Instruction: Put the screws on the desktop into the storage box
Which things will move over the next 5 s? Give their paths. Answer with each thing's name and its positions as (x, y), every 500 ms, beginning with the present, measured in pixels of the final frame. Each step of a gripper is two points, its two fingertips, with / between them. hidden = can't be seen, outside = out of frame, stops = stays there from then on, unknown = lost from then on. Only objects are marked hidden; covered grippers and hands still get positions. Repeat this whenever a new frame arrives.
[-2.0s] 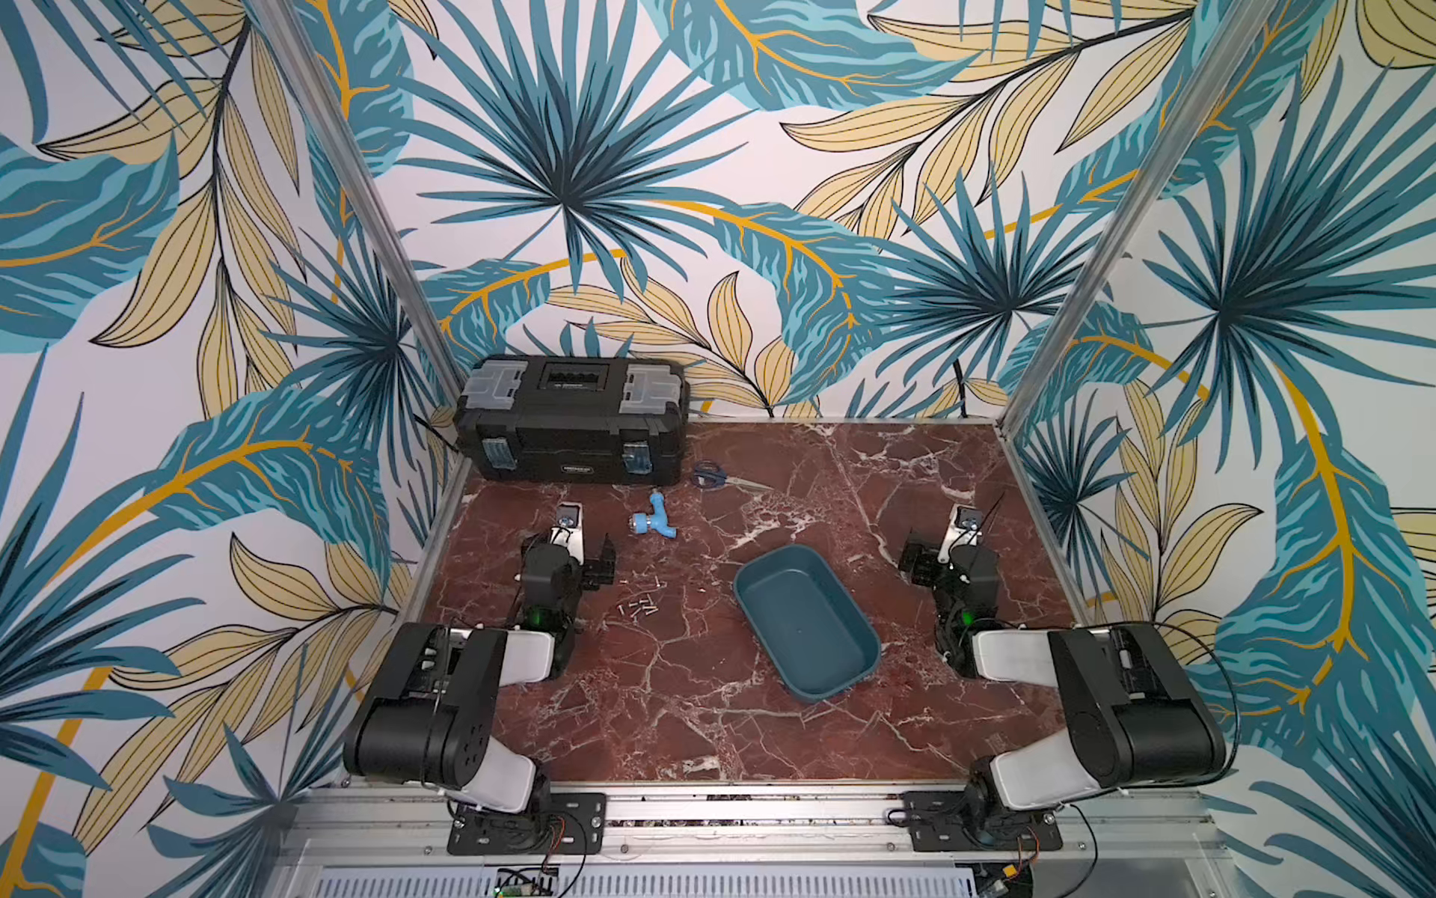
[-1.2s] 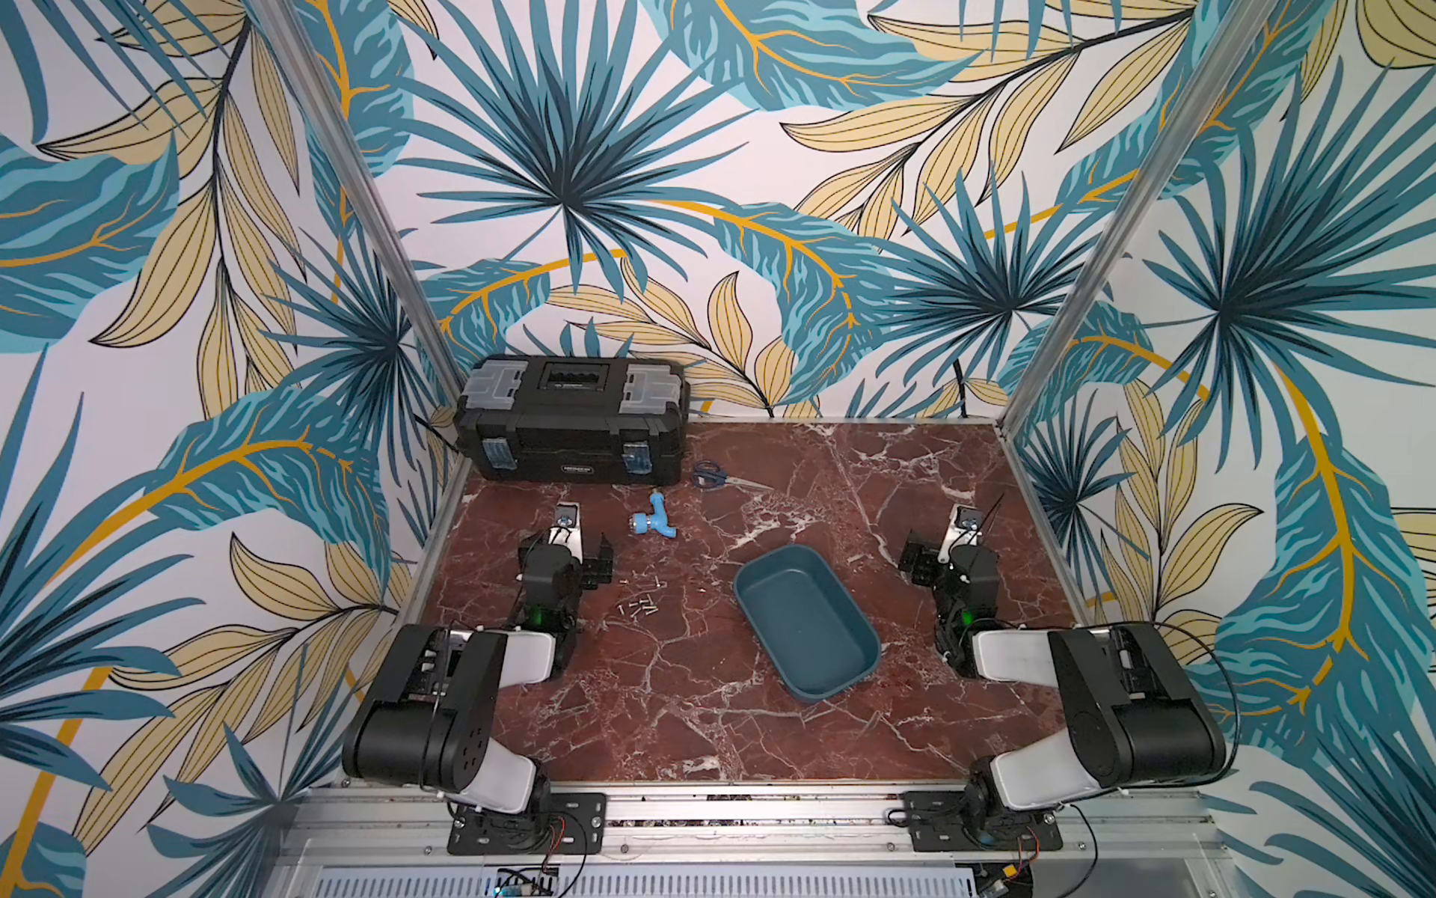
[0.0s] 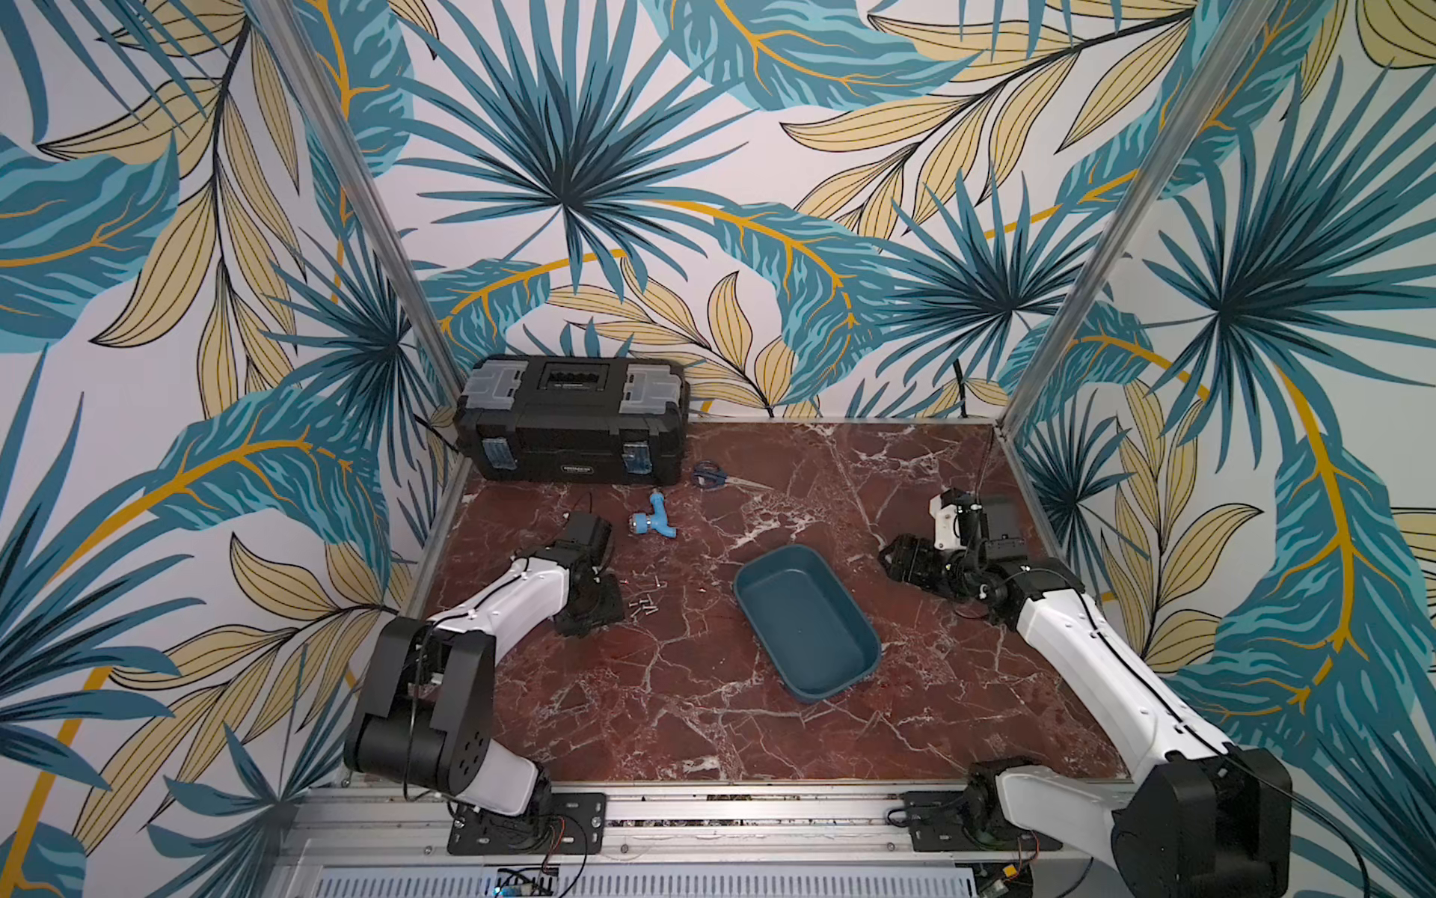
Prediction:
left gripper: (617, 602)/(619, 617) (619, 607)/(619, 615) (623, 605)/(623, 612) (651, 592)/(651, 599) (794, 609)/(791, 620) (782, 581)/(778, 603) (593, 565)/(601, 595) (573, 583)/(577, 617) stops
right gripper: (886, 548)/(884, 570) (884, 548)/(881, 570) (881, 548)/(880, 570) (880, 548)/(880, 570) (880, 548)/(880, 570) (873, 546)/(871, 570) (743, 558)/(749, 583) (659, 574)/(670, 594) (646, 578)/(656, 593) stops

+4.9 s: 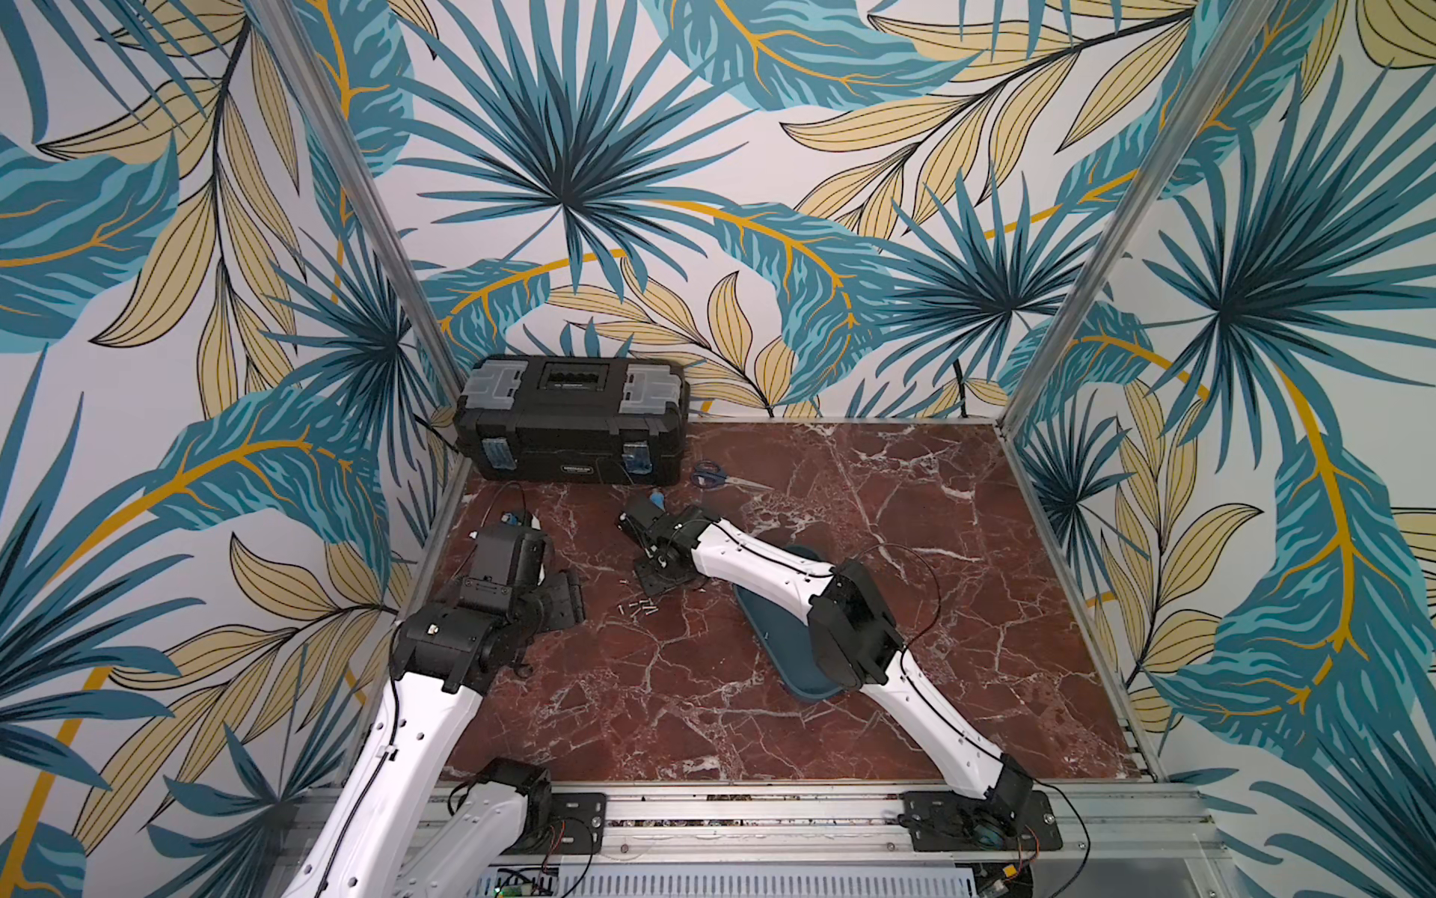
small silver screw: (626, 608) (626, 608) (626, 608) hidden hidden hidden hidden hidden hidden hidden (767, 647)
left gripper: (577, 586)/(581, 620) (578, 586)/(582, 619) (596, 581)/(600, 613) (629, 588)/(629, 611) (632, 600)/(632, 617) (632, 604)/(632, 617) (631, 607)/(631, 616) (631, 596)/(631, 603) (718, 615)/(717, 622) (776, 628)/(772, 645) (644, 558)/(647, 586)
right gripper: (646, 584)/(651, 590) (649, 583)/(654, 590) (692, 580)/(697, 587) (772, 624)/(777, 632) (776, 622)/(784, 639) (775, 622)/(784, 640) (773, 622)/(782, 640) (772, 622)/(781, 640) (824, 590)/(826, 612) (859, 565)/(857, 589) (783, 552)/(788, 576)

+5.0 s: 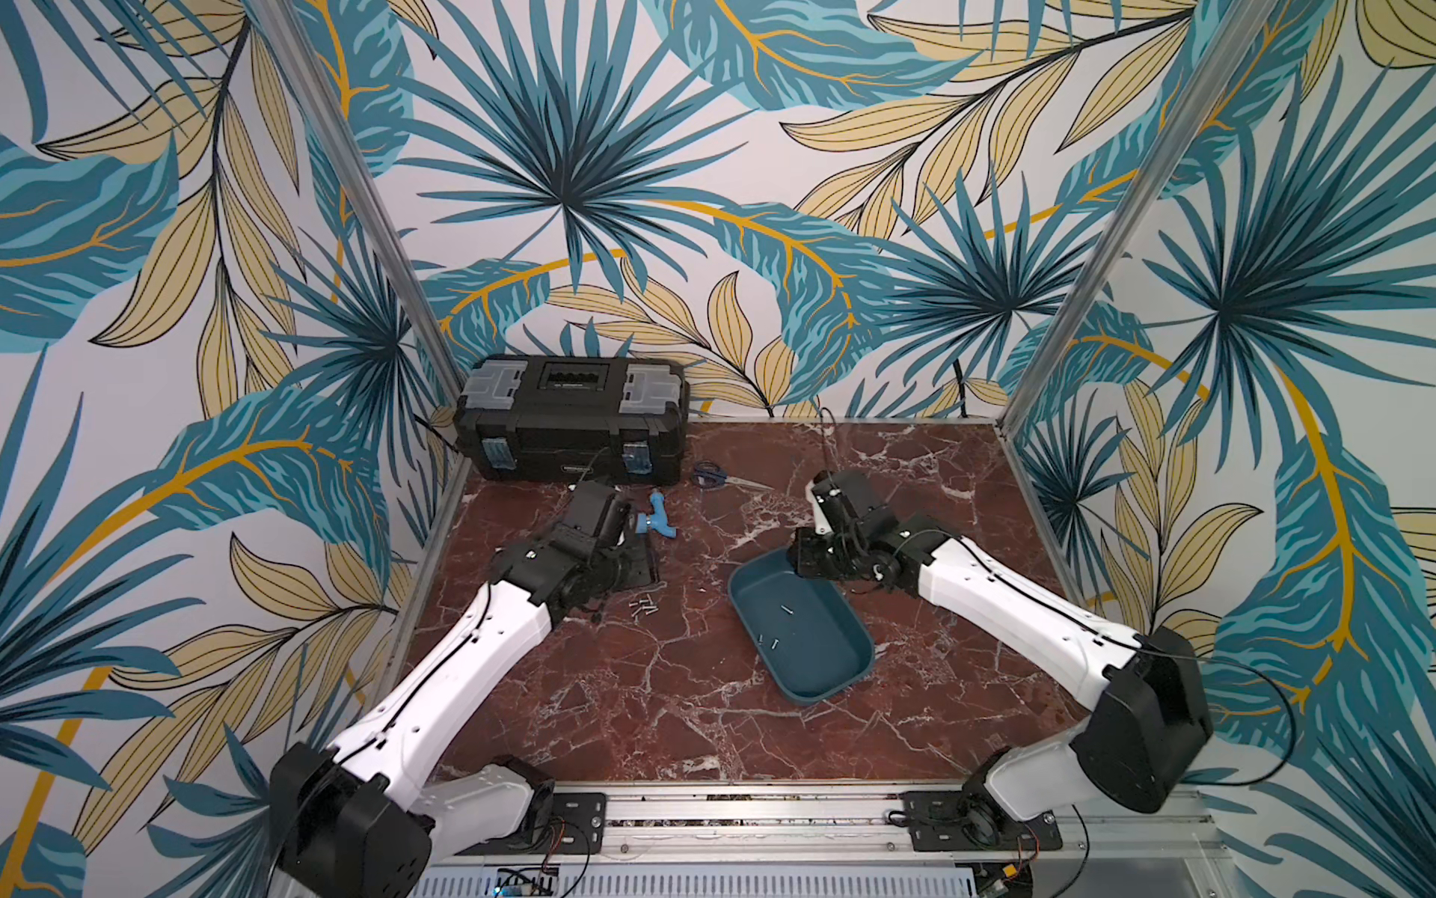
left gripper: (648, 557)/(651, 584) (587, 581)/(591, 611) (579, 584)/(583, 615) (581, 584)/(585, 615) (581, 584)/(586, 615) (581, 584)/(586, 615) (581, 584)/(586, 615) (587, 582)/(591, 613) (613, 581)/(616, 609) (628, 577)/(628, 601) (639, 572)/(636, 592)
right gripper: (792, 550)/(797, 575) (660, 574)/(672, 596) (632, 575)/(644, 592) (629, 581)/(636, 592) (628, 586)/(633, 593) (628, 586)/(633, 593) (631, 588)/(636, 594) (683, 579)/(687, 586) (769, 618)/(774, 625) (783, 619)/(790, 630) (778, 607)/(788, 624)

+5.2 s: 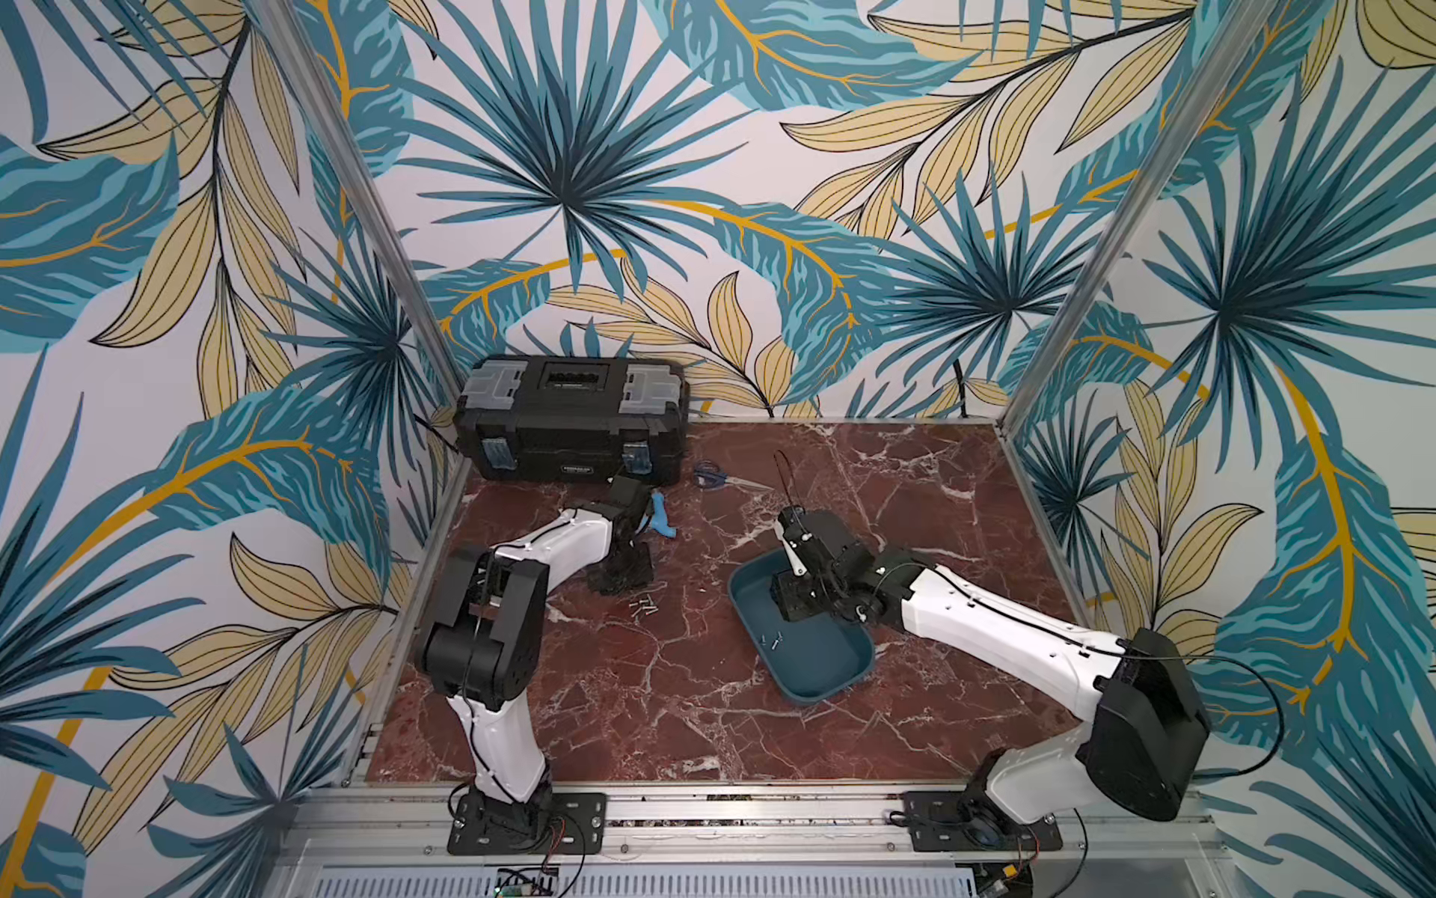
left gripper: (644, 570)/(639, 588) (644, 570)/(641, 584) (644, 571)/(642, 581) (649, 567)/(646, 575) (668, 549)/(664, 563) (667, 565)/(662, 582) (657, 574)/(653, 589) (653, 580)/(650, 589) stops
right gripper: (776, 602)/(788, 622) (775, 604)/(786, 624) (774, 606)/(785, 626) (780, 601)/(791, 621) (808, 579)/(815, 602) (823, 579)/(828, 602) stops

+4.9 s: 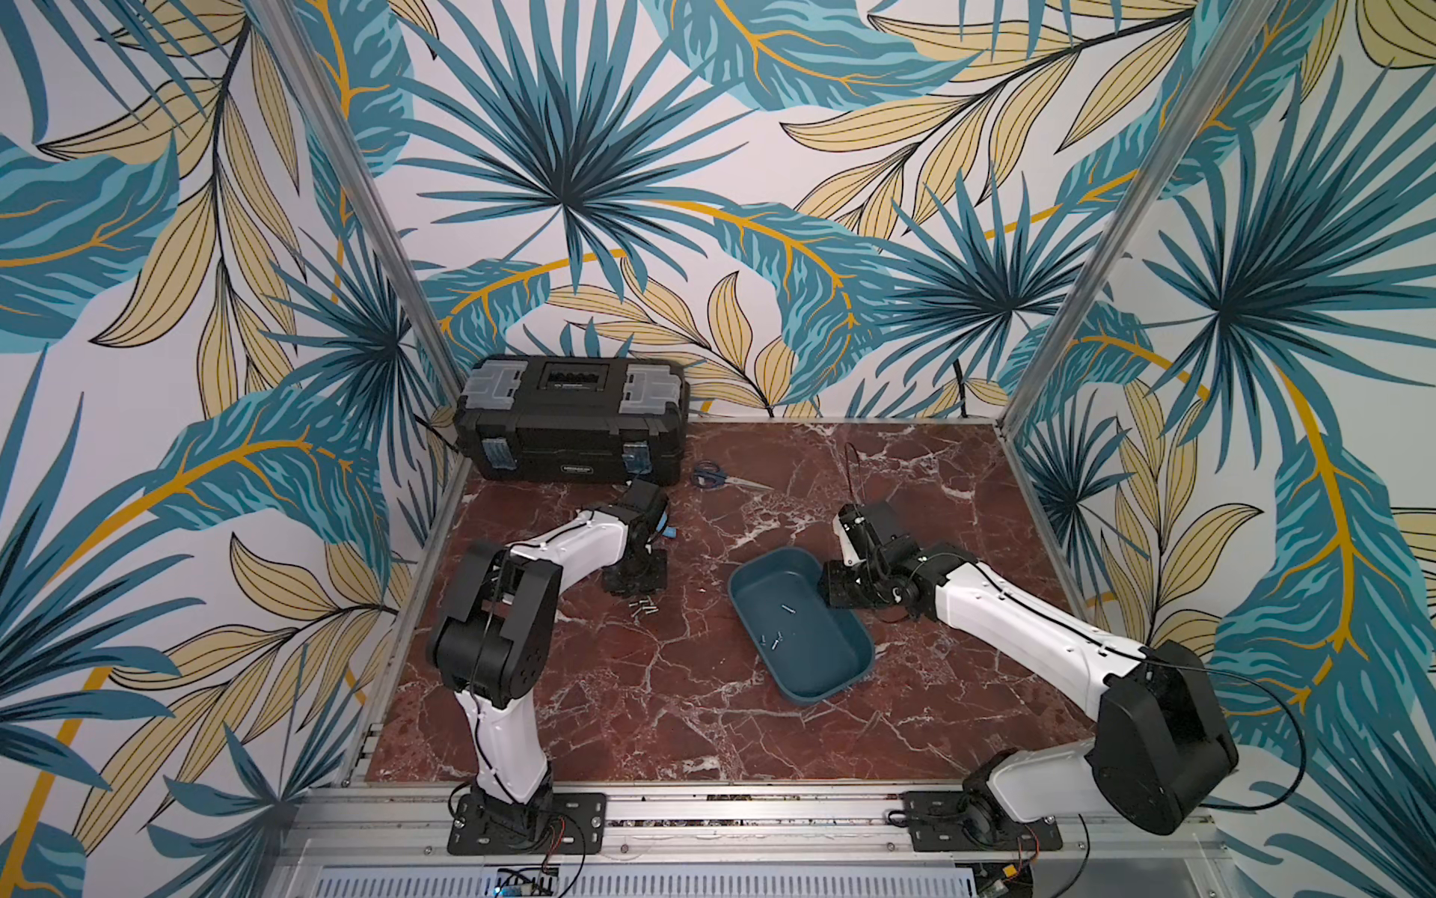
left gripper: (655, 586)/(653, 595) (655, 588)/(653, 595) (656, 584)/(653, 595) (657, 579)/(653, 595) (657, 588)/(653, 602) (657, 590)/(653, 604) (653, 596)/(650, 605) (651, 599)/(648, 606) (651, 599)/(648, 606) (657, 586)/(655, 593) (722, 593)/(720, 600)

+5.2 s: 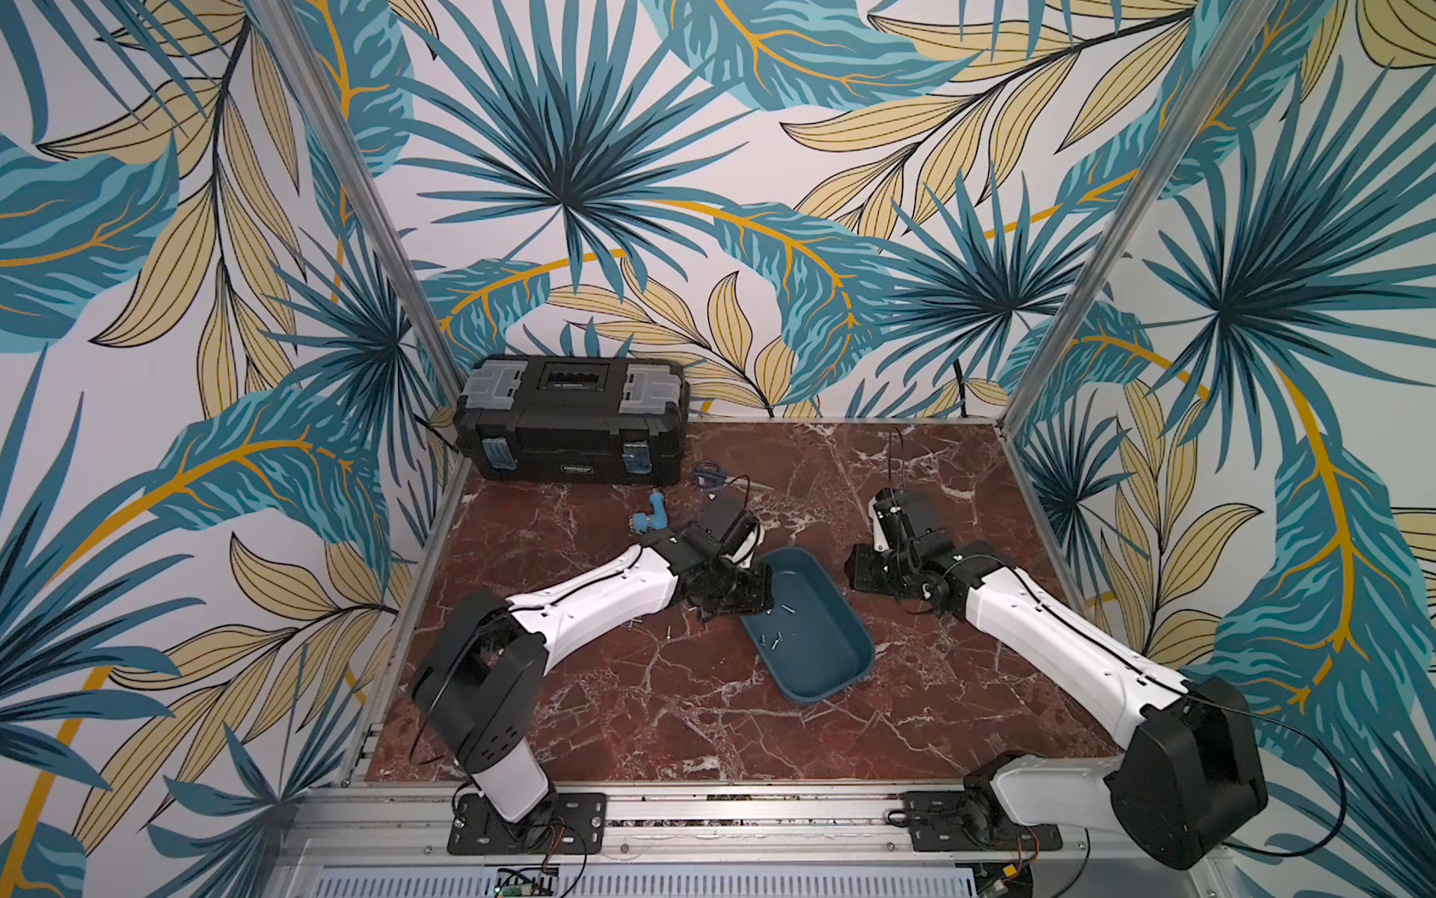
left gripper: (763, 604)/(761, 611) (685, 554)/(683, 575) (594, 566)/(597, 598) (577, 574)/(581, 608) stops
right gripper: (848, 566)/(850, 590) (804, 571)/(811, 596) (706, 599)/(717, 624) (666, 617)/(679, 637) (657, 626)/(669, 642) (657, 632)/(666, 644) (657, 635)/(664, 644) (670, 610)/(682, 626) (662, 615)/(675, 632) (653, 627)/(666, 642) (653, 631)/(664, 644)

